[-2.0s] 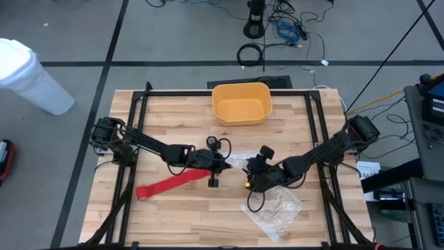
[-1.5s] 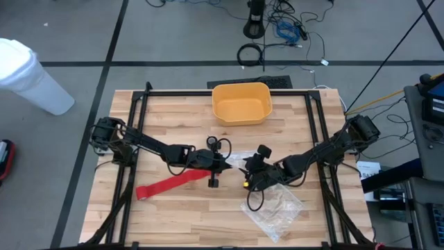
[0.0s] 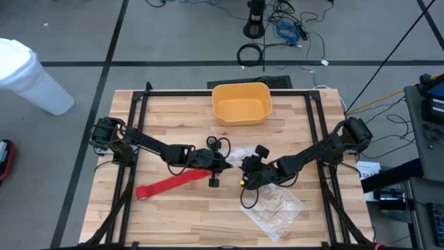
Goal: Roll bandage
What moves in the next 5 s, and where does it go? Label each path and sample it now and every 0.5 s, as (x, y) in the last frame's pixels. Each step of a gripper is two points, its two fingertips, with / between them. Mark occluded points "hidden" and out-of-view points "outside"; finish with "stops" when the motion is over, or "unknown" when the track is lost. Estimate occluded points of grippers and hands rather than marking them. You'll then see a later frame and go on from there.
small clear plastic bag: (240, 157) (238, 157) (235, 157) (234, 156) (233, 155) (233, 155) (232, 156) (229, 158) (228, 155) (228, 156) (222, 169)
robot's left gripper: (233, 167)/(233, 167) (232, 170)/(232, 170) (223, 165)/(223, 168) (229, 157)/(228, 164) (236, 157)/(235, 165) (231, 149)/(232, 157) (230, 152)/(230, 156) (228, 155)/(228, 156) (224, 148)/(224, 148) (226, 154)/(226, 154) (225, 153)/(225, 153)
robot's right gripper: (240, 166)/(242, 161) (245, 159)/(245, 159) (247, 152)/(247, 152) (243, 153)/(243, 153) (239, 149)/(239, 149) (236, 149)/(236, 149) (233, 153)/(233, 153) (233, 156)/(233, 156) (229, 166)/(230, 161) (229, 162)/(228, 155) (229, 165)/(229, 165)

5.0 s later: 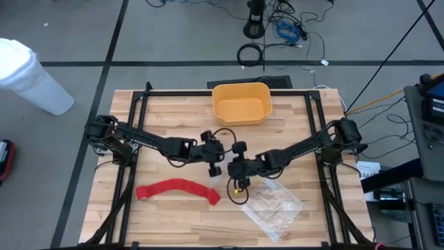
dark green bandage roll: hidden (212, 142) (212, 142) (211, 141) (206, 134) (202, 127) (202, 126) stops
small clear plastic bag: (222, 169) (212, 172) (211, 168) (204, 161) (195, 153) (191, 147) (193, 148) (198, 153) (203, 159) (201, 159) (194, 153)
robot's left gripper: (225, 153)/(225, 153) (216, 145)/(216, 145) (206, 145)/(206, 145) (194, 142)/(194, 142) (192, 145)/(192, 145) (178, 131)/(178, 131) (188, 152)/(188, 152) (196, 156)/(196, 156) (206, 164)/(206, 164) (199, 147)/(199, 147) (188, 145)/(188, 145)
robot's right gripper: (229, 165)/(229, 165) (224, 169)/(224, 169) (221, 171)/(221, 170) (221, 158)/(221, 150) (214, 151)/(215, 142) (212, 146)/(213, 137) (210, 161)/(209, 151) (205, 168)/(203, 160) (209, 164)/(208, 160) (214, 168)/(214, 168) (206, 165)/(206, 162)

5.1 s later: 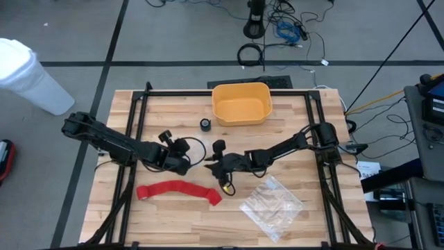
small clear plastic bag: (194, 153) (190, 143) (186, 141) (183, 140) (183, 140) (184, 140) (186, 142) (187, 144) (187, 145) (186, 148) (188, 149)
robot's left gripper: (186, 145)/(186, 145) (184, 145)/(184, 145) (184, 147)/(184, 147) (181, 148)/(181, 148) (180, 149)/(180, 149) (182, 149)/(182, 149) (181, 150)/(181, 150) (181, 153)/(181, 153) (181, 154)/(181, 154) (184, 156)/(184, 156) (183, 157)/(183, 157)
robot's right gripper: (205, 165)/(205, 160) (206, 144)/(206, 136) (206, 137)/(204, 129) (207, 133)/(206, 126) (208, 128)/(207, 121) (206, 130)/(204, 123) (210, 130)/(209, 124) (212, 132)/(210, 125) (218, 134)/(216, 127) (231, 154)/(229, 147) (244, 146)/(242, 138)

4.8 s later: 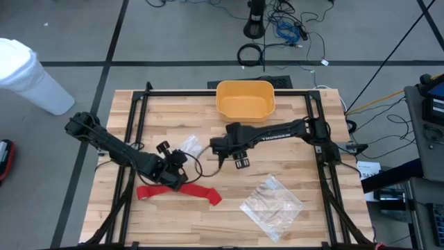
dark green bandage roll: hidden hidden (228, 142) (226, 141) (224, 143) (223, 155) (223, 160) (220, 158) (218, 155) stops
small clear plastic bag: (187, 149) (190, 148) (193, 147) (195, 148) (197, 148) (203, 147) (212, 147) (214, 144) (215, 141) (215, 141) (213, 144)
robot's left gripper: (183, 157)/(183, 157) (183, 157)/(183, 157) (187, 154)/(187, 154) (188, 154)/(188, 154) (191, 155)/(191, 155) (197, 152)/(197, 152) (208, 153)/(208, 153) (215, 153)/(215, 153) (215, 152)/(215, 152) (215, 157)/(215, 157) (215, 158)/(215, 158)
robot's right gripper: (237, 151)/(236, 143) (240, 146)/(241, 139) (237, 146)/(238, 140) (231, 145)/(231, 138) (227, 139)/(227, 138) (225, 155)/(225, 155) (225, 158)/(225, 158) (222, 151)/(222, 151) (222, 152)/(222, 152) (226, 134)/(226, 134) (221, 144)/(221, 144)

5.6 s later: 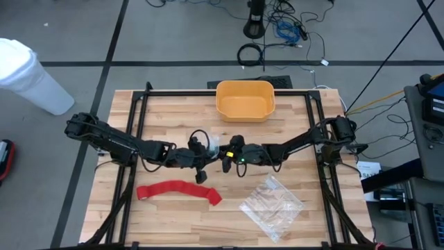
dark green bandage roll: (214, 152) (214, 154) (214, 157) (214, 160) (216, 178) (218, 184) (217, 187) (218, 179) (217, 174) (218, 167) (218, 160)
small clear plastic bag: (212, 148) (212, 150) (212, 153) (212, 157) (213, 174) (217, 179) (218, 181) (218, 175) (218, 171) (218, 165) (218, 160)
robot's left gripper: (216, 159)/(216, 159) (218, 160)/(218, 160) (217, 164)/(217, 164) (216, 168)/(216, 168) (216, 186)/(216, 186) (214, 186)/(214, 186) (212, 189)/(212, 189) (214, 178)/(214, 178) (214, 175)/(214, 175) (216, 161)/(216, 161) (219, 157)/(219, 159)
robot's right gripper: (213, 152)/(216, 148) (214, 156)/(216, 150) (217, 151)/(220, 148) (213, 163)/(215, 160) (217, 181)/(217, 177) (225, 176)/(226, 171) (230, 183)/(230, 177) (225, 179)/(224, 173) (219, 173)/(219, 167) (223, 162)/(223, 162) (228, 143)/(228, 143)

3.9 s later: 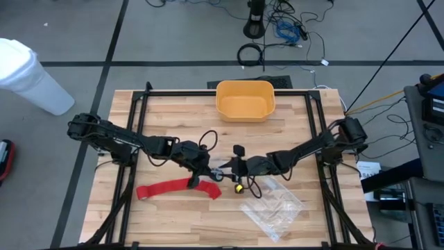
dark green bandage roll: (217, 175) (218, 168) (218, 161) (219, 154) (220, 151) (221, 147) (226, 153) (228, 158) (226, 162) (225, 166) (222, 166)
small clear plastic bag: (218, 172) (218, 166) (218, 161) (218, 156) (217, 152) (219, 148) (227, 156) (232, 162) (231, 164) (230, 166) (228, 166)
robot's left gripper: (214, 175)/(214, 175) (217, 167)/(217, 167) (217, 158)/(217, 160) (220, 157)/(220, 160) (222, 166)/(222, 169) (217, 159)/(217, 162) (222, 170)/(221, 179) (212, 150)/(211, 161) (218, 156)/(215, 167) (220, 156)/(217, 166) (218, 162)/(218, 163)
robot's right gripper: (219, 174)/(219, 169) (220, 164)/(220, 164) (229, 156)/(229, 156) (230, 143)/(230, 143) (232, 143)/(232, 143) (233, 135)/(233, 135) (230, 141)/(230, 141) (223, 149)/(223, 149) (222, 162)/(222, 162) (217, 165)/(217, 165) (218, 167)/(218, 167)

